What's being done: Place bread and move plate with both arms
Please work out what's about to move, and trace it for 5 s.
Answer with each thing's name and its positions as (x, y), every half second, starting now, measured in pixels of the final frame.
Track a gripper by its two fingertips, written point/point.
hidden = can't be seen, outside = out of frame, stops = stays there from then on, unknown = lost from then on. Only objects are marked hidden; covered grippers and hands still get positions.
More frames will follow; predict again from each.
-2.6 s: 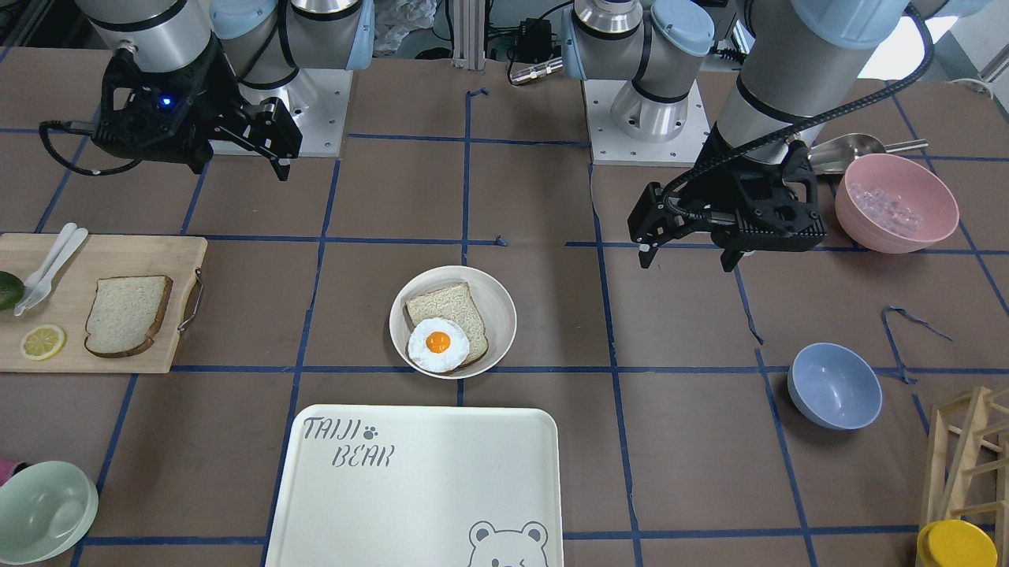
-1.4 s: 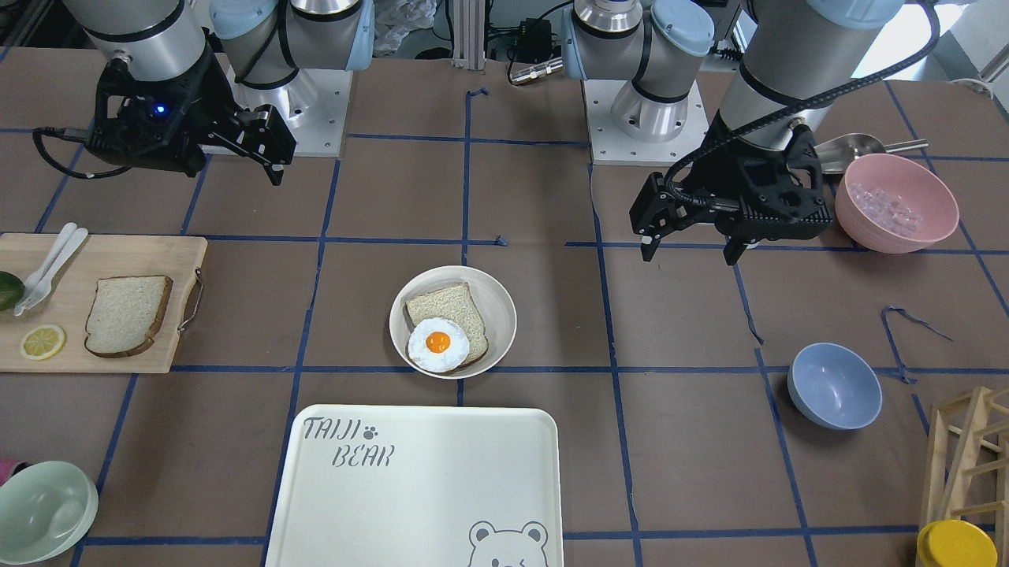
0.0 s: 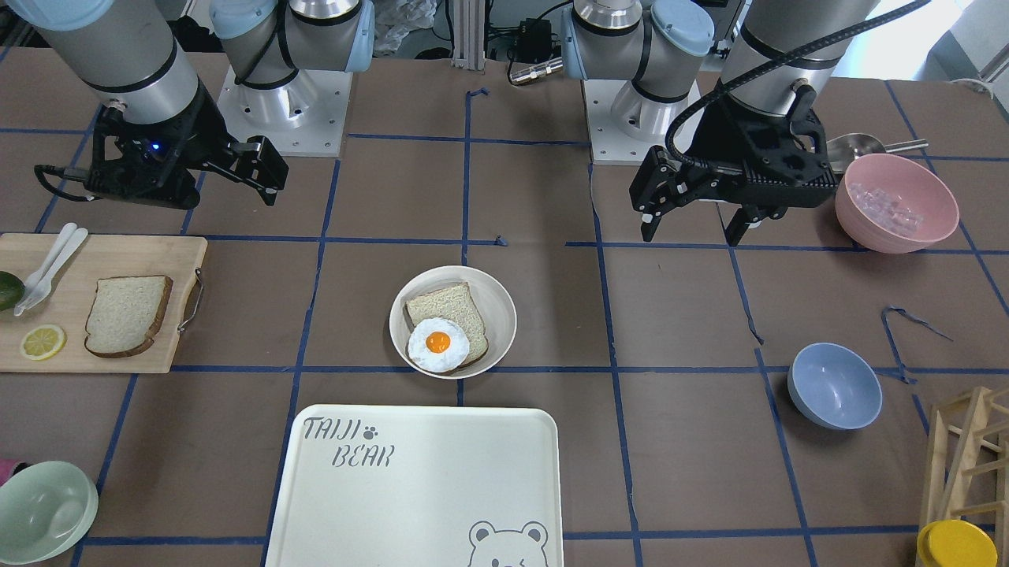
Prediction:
robot's right gripper: (269, 198)/(194, 189) (256, 202)/(181, 191) (230, 204)/(157, 191) (262, 199)/(189, 195) (231, 207)/(153, 198) (178, 256)/(108, 238) (156, 307)/(92, 284) (143, 335)/(89, 311) (151, 347)/(104, 326) (156, 348)/(111, 328) (152, 343)/(127, 332)

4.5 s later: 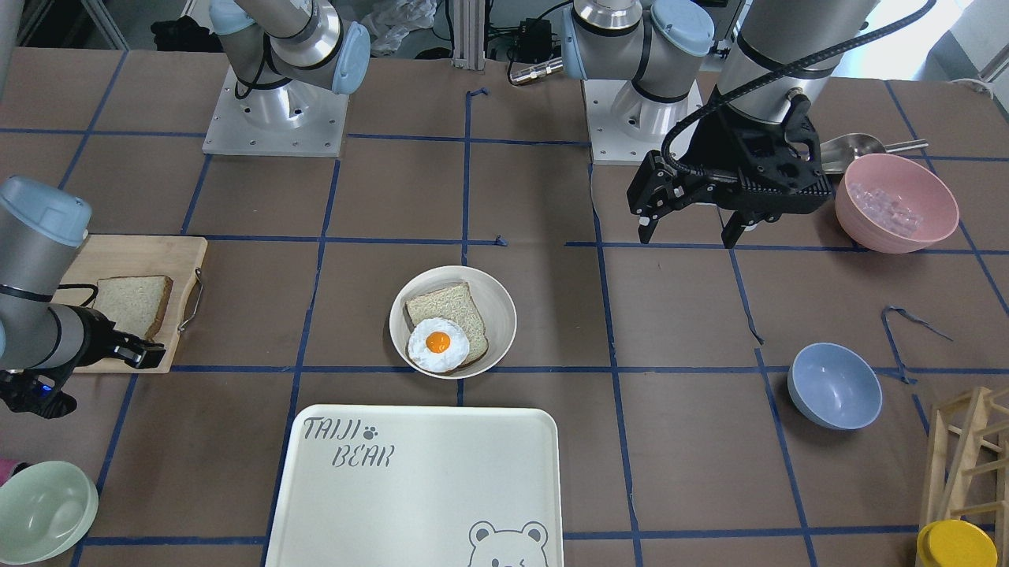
bread slice with dark crust: (128, 315) (128, 315) (126, 314) (123, 311) (119, 304) (132, 296) (176, 286) (243, 280) (340, 279) (424, 282) (441, 291)
robot's right gripper: (156, 348)/(111, 328) (152, 343)/(127, 332) (151, 342)/(130, 333) (142, 337)/(139, 336) (130, 325)/(127, 324) (117, 305)/(115, 304) (155, 291)/(153, 290) (266, 284)/(264, 283) (377, 278)/(375, 276) (437, 280)/(435, 279) (448, 293)/(446, 292)

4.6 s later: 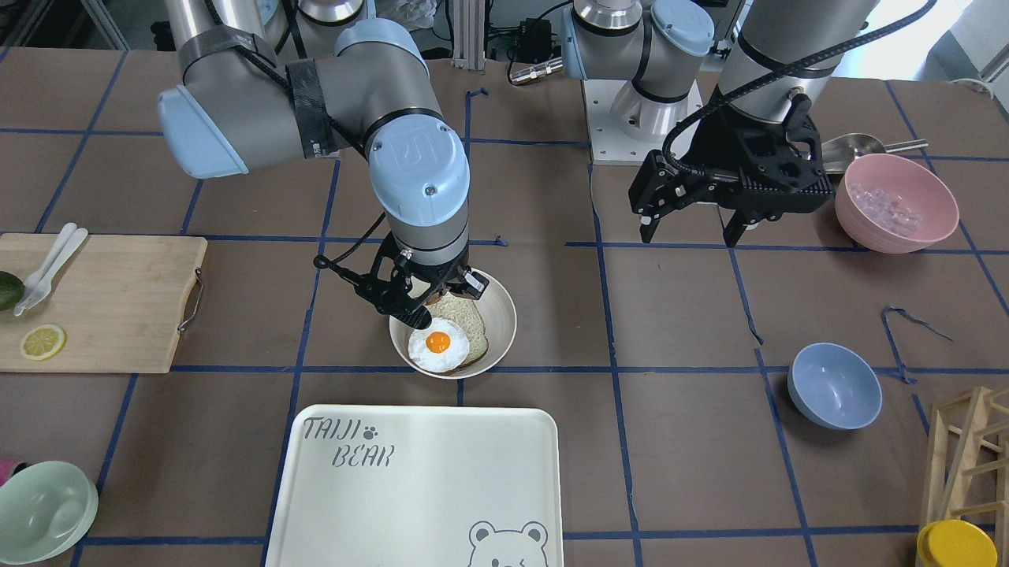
bread slice with dark crust: (438, 285) (443, 294) (447, 303) (451, 312) stops
robot's left gripper: (723, 241)/(647, 237) (722, 242)/(647, 239) (722, 243)/(647, 240) (722, 243)/(647, 240) (723, 243)/(647, 240) (722, 243)/(647, 240) (712, 242)/(639, 239) (657, 241)/(591, 242) (588, 265)/(533, 267) (566, 298)/(515, 303) (546, 305)/(504, 309)
robot's right gripper: (443, 285)/(441, 284) (449, 297)/(447, 296) (450, 304)/(448, 302) (462, 309)/(460, 308) (476, 319)/(457, 310) (456, 312)/(399, 298) (379, 274)/(306, 271) (327, 229)/(250, 230) (300, 217)/(220, 215) (302, 207)/(222, 205) (300, 205)/(220, 203)

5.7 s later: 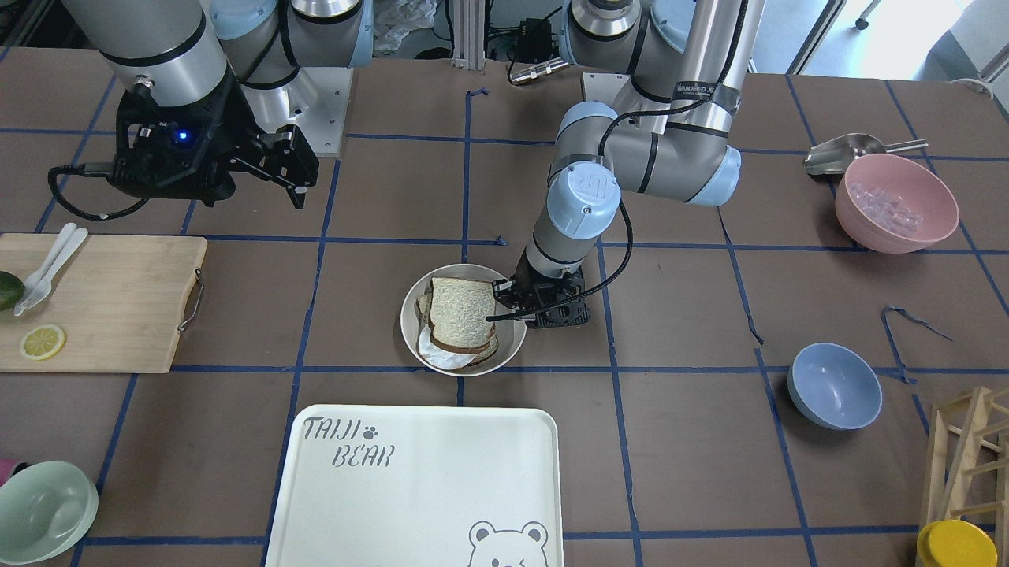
bread slice with dark crust: (462, 315) (458, 322) (451, 323) (443, 323) (439, 371) (437, 438) (435, 495) stops
round white plate: (464, 320) (461, 327) (454, 328) (448, 328) (444, 377) (441, 445) (438, 500) stops
pale bread slice: (457, 323) (454, 332) (449, 332) (443, 332) (438, 382) (433, 450) (430, 505) stops
fried egg: (448, 343) (445, 352) (439, 354) (432, 356) (427, 409) (422, 482) (421, 540) stops
robot's left gripper: (523, 311)/(518, 311) (521, 315)/(519, 315) (516, 314)/(513, 314) (509, 313)/(506, 313) (517, 352)/(514, 352) (512, 424)/(510, 425) (509, 474)/(506, 475) (506, 477)/(504, 478) (508, 475)/(497, 478) (535, 456)/(486, 468) (572, 372)/(508, 375)

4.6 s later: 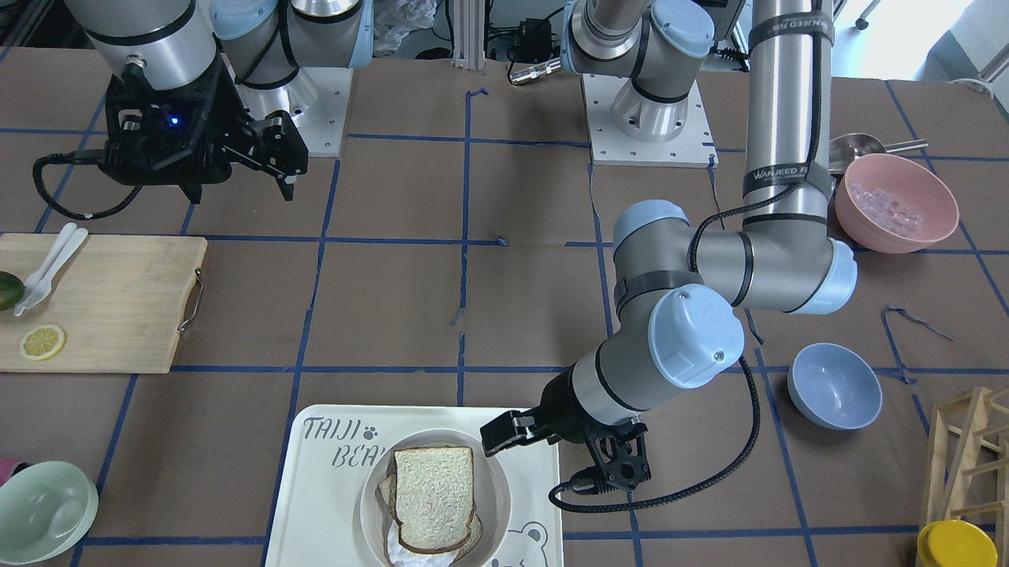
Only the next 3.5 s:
robot's left gripper: (544, 438)/(488, 450) (588, 339)/(520, 337) (637, 260)/(563, 256) (652, 216)/(579, 213) (679, 215)/(604, 211) (689, 218)/(613, 215) stops

